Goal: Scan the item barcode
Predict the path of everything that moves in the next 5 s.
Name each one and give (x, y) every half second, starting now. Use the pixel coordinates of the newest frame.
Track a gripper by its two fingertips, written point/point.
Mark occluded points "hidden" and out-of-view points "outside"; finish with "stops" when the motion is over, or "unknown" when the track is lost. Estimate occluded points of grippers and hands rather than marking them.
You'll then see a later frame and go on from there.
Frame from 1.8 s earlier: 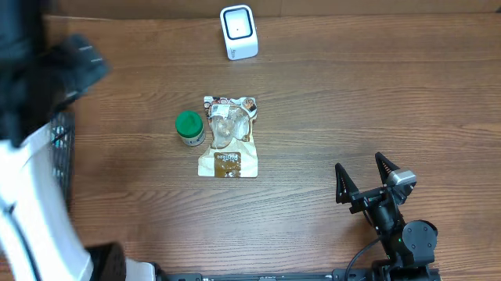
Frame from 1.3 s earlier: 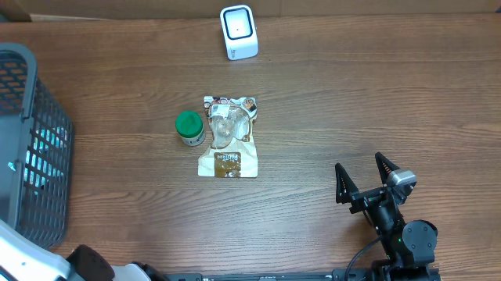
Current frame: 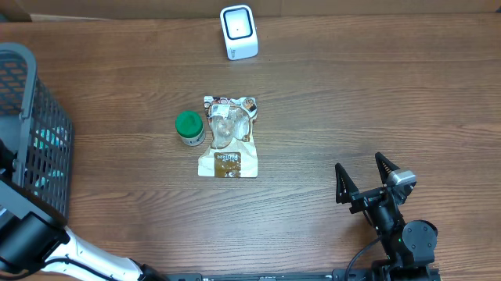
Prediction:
teal wipes packet: hidden hidden hidden (56, 52) (230, 82) (274, 127) (279, 136) stops
robot's left gripper: (31, 192)/(51, 167) (41, 179)/(42, 178) outside (84, 68)/(85, 67) (241, 95)/(243, 95) (260, 134)/(279, 133) (248, 109)/(282, 107) (37, 103)/(73, 68) outside (15, 148)/(31, 119) (37, 155)/(52, 132)

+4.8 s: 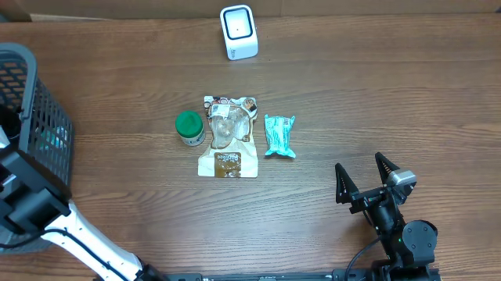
small teal and white tissue pack: (49, 138) (49, 140) (47, 151) (16, 120) (20, 94) (208, 104) (263, 132) (260, 136) stops
robot's left gripper: (35, 155)/(51, 131) (43, 150)/(51, 137) (51, 154)/(52, 154) (7, 117)/(7, 116) (10, 87)/(11, 87) (223, 99)/(223, 99) (262, 125)/(262, 125) (247, 134)/(271, 132) (238, 128)/(261, 127) (51, 119)/(81, 96) outside

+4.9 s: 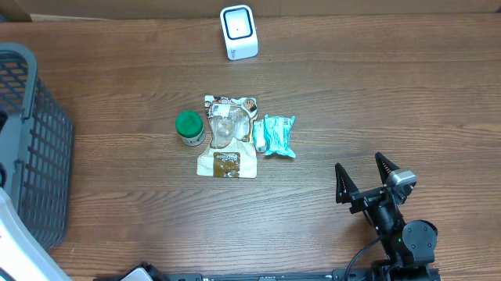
robot's left gripper: outside outside outside outside/(2, 174) outside/(1, 178) outside outside outside outside (123, 98)/(123, 98) (268, 121)/(268, 121)

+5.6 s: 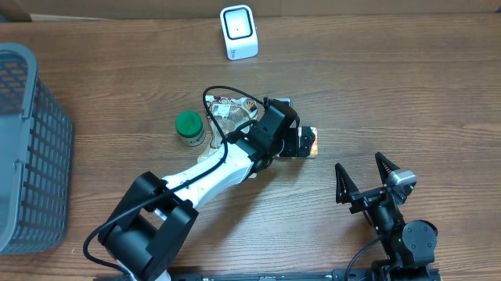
robot's left gripper: (275, 137)/(309, 138) (226, 116)/(266, 117) (114, 140)/(158, 126) (96, 142)/(143, 130) stops
robot's right gripper: (339, 165)/(375, 154) (339, 165)/(375, 154) (338, 165)/(376, 154) (339, 165)/(376, 154) (339, 165)/(376, 154) (339, 165)/(376, 154) (338, 165)/(374, 154) (337, 166)/(373, 157) (326, 136)/(361, 137) (316, 144)/(332, 149) (315, 148)/(325, 153)

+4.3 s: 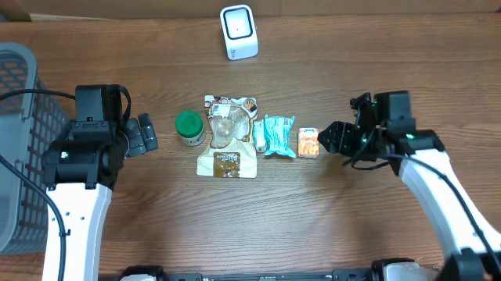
small orange packet: (308, 143) (308, 143) (308, 143) (308, 142) (307, 142) (309, 121) (303, 110) (296, 100) (266, 131) (237, 153) (236, 101)
robot's right gripper: (319, 139)/(337, 143) (316, 147)/(327, 152) (313, 150)/(322, 154) (313, 148)/(319, 151) (313, 153)/(313, 153) (317, 133)/(317, 133) (318, 128)/(318, 128) (309, 108)/(309, 108) (266, 132)/(266, 132) (253, 169)/(253, 169) (252, 59)/(252, 59)

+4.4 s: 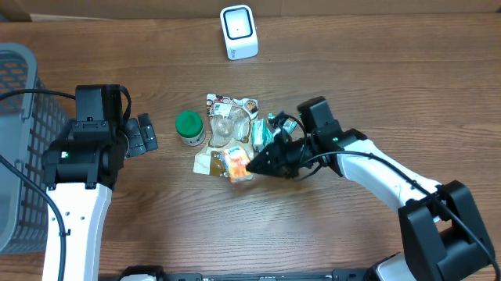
small orange packet: (237, 164) (236, 112) (235, 59) (233, 13) hidden hidden (271, 37) (338, 87) (373, 130) (389, 151) hidden
robot's right gripper: (249, 169)/(249, 169) (251, 78)/(252, 78) (245, 19)/(246, 18) (236, 19)/(236, 19) (247, 28)/(247, 27) (249, 37)/(249, 37) (267, 35)/(267, 35) (347, 94)/(348, 94) (369, 123)/(393, 137) (328, 119)/(355, 138) (288, 130)/(288, 130)

